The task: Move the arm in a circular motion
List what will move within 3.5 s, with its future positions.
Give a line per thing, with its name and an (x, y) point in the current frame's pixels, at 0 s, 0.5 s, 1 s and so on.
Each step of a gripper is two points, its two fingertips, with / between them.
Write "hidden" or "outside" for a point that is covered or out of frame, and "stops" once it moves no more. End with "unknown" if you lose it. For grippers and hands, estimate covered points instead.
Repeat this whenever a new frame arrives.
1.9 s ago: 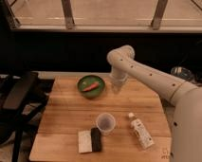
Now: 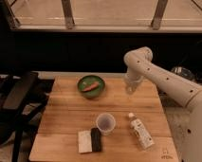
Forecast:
robot's right gripper: (132, 94)/(130, 93) (130, 99)/(128, 99) (116, 98)/(114, 98) (114, 90)/(112, 90) (118, 94)/(116, 93) (121, 97)/(120, 97) (128, 96)/(126, 96) (129, 95)/(127, 94)

